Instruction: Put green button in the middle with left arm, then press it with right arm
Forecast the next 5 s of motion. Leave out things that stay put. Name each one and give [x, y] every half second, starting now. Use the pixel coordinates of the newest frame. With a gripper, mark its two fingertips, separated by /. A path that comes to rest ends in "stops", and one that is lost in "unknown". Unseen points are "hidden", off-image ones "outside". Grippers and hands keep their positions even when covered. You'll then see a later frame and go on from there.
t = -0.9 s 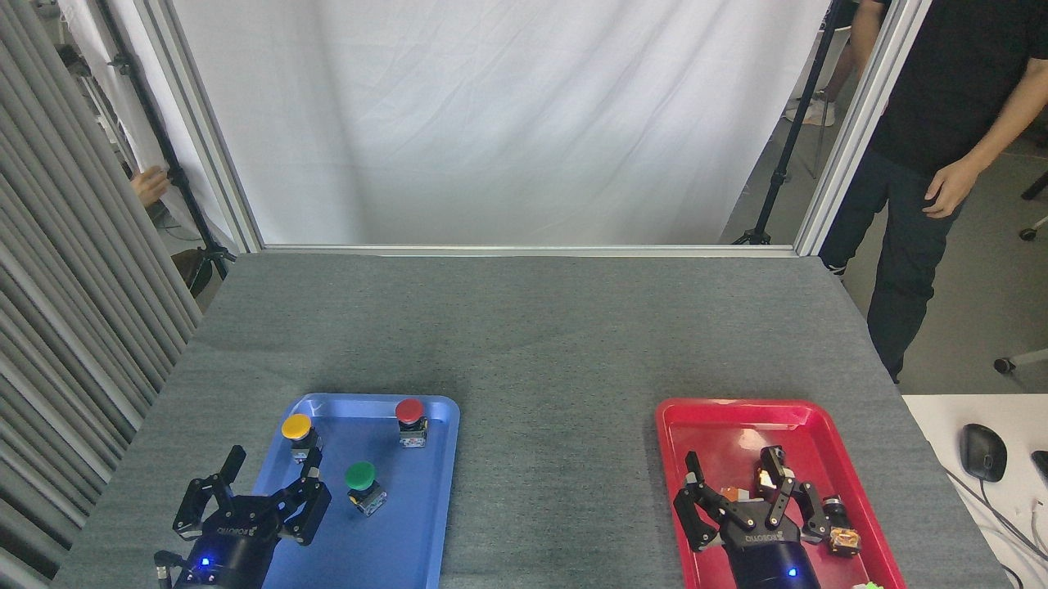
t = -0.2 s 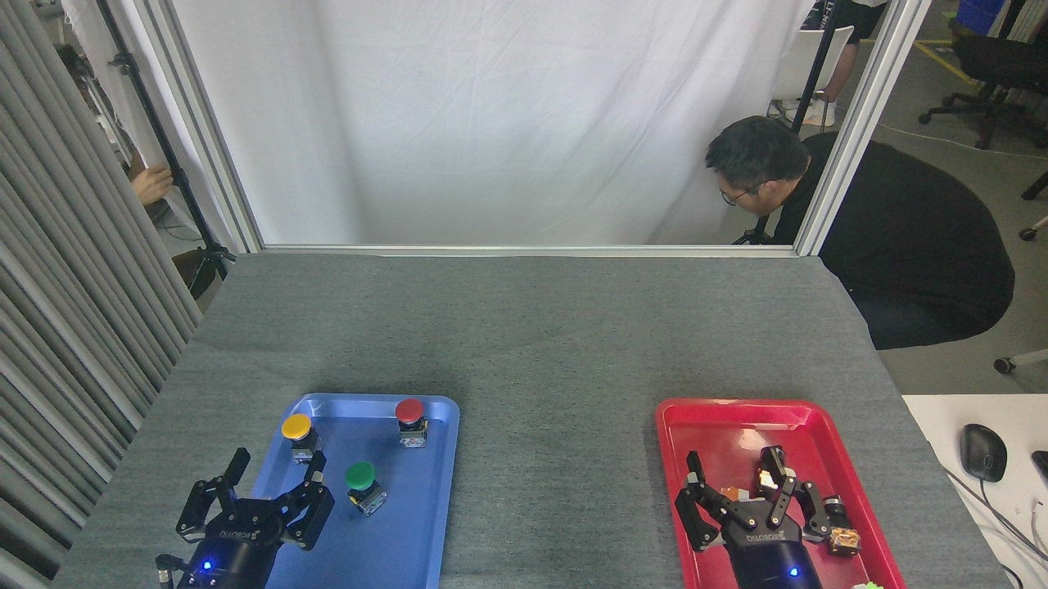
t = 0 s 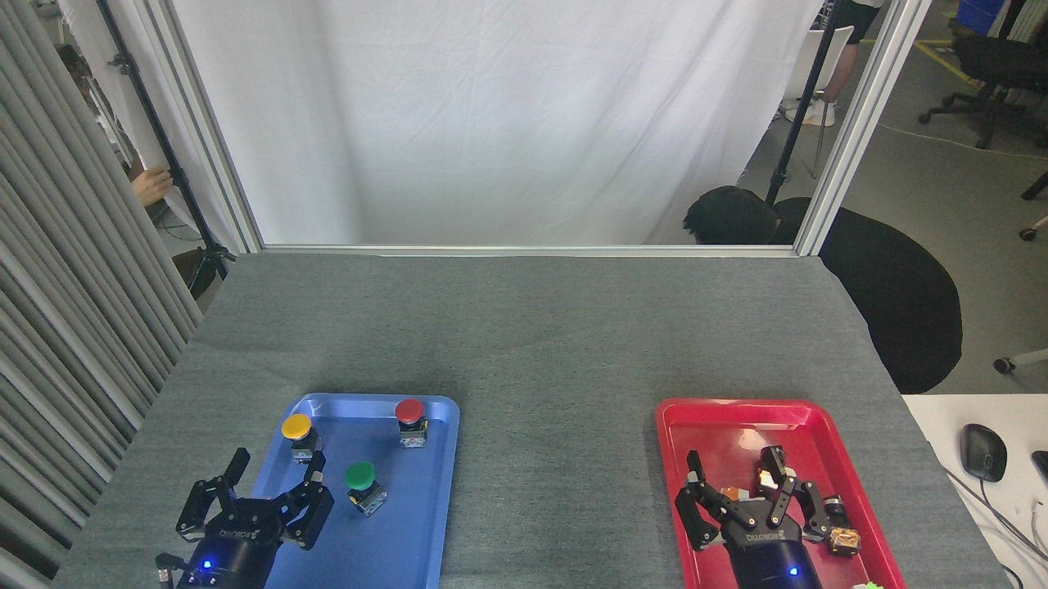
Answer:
green push button: [365, 488] [365, 488] [365, 488] [365, 488] [365, 488] [365, 488] [365, 488] [367, 488] [375, 489] [452, 457] [552, 474]
robot's left gripper: [245, 447]/[315, 448] [244, 444]/[314, 445] [244, 442]/[314, 443] [245, 443]/[314, 445] [243, 451]/[312, 452] [283, 467]/[348, 478] [315, 486]/[376, 502] [344, 482]/[398, 499] [377, 483]/[380, 483] [447, 449]/[447, 449] [571, 465]/[571, 465]
robot's right gripper: [765, 450]/[694, 454] [758, 461]/[688, 464] [793, 467]/[721, 460] [799, 466]/[725, 458] [797, 463]/[723, 456] [798, 462]/[723, 456] stops

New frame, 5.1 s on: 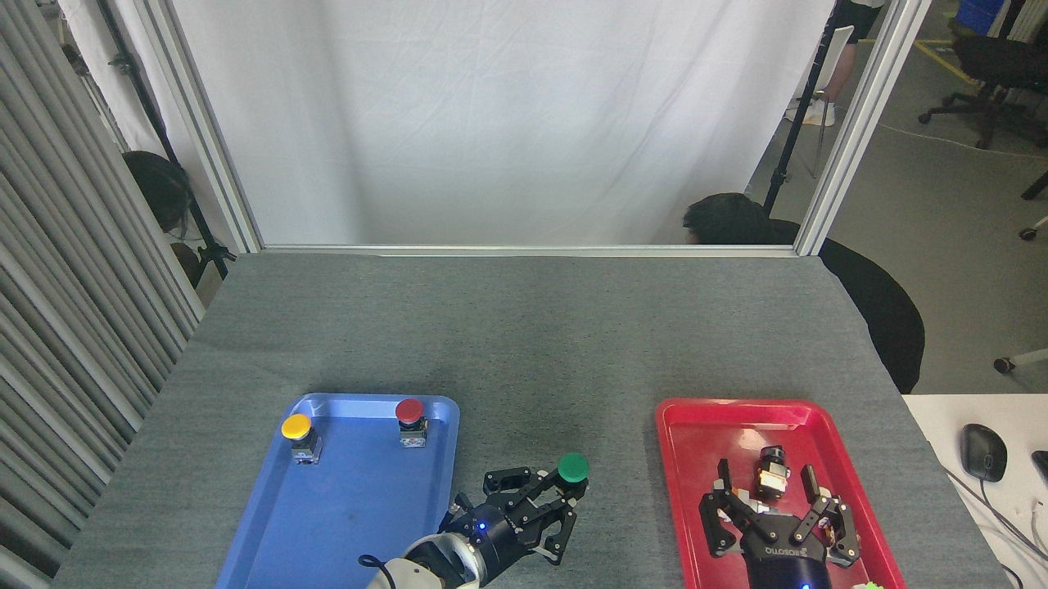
robot's left gripper: [574, 471]/[574, 471] [543, 462]/[591, 504] [474, 434]/[531, 472] [312, 453]/[380, 463] [310, 456]/[377, 467] [310, 457]/[377, 468] [310, 457]/[377, 468] [310, 457]/[377, 467] [310, 457]/[377, 468] [307, 457]/[375, 467] [295, 454]/[363, 460]
robot's right gripper: [804, 467]/[727, 463] [801, 469]/[725, 464] [756, 469]/[709, 467] [655, 471]/[655, 471] [609, 462]/[609, 462] [583, 469]/[583, 469] [577, 482]/[577, 482] [588, 455]/[588, 455] [737, 465]/[666, 469] [817, 486]/[741, 486] [848, 511]/[770, 508]

